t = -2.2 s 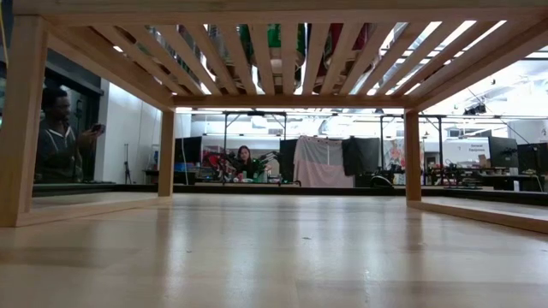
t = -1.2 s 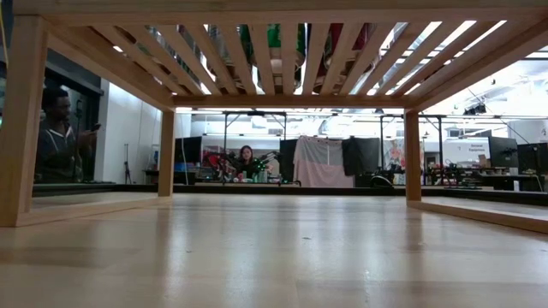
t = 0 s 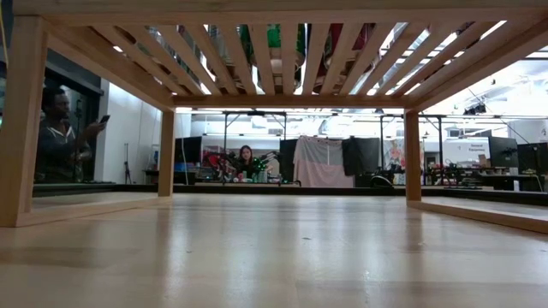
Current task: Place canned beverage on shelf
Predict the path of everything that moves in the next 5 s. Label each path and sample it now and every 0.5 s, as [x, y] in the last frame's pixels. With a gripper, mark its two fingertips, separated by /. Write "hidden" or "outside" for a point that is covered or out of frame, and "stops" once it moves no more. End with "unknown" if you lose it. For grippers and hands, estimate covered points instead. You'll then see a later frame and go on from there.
red beverage can: [432, 19] [426, 27] [419, 34] stops
right gripper: [409, 26]/[447, 12] [403, 33]/[441, 19] [397, 40]/[434, 26] stops

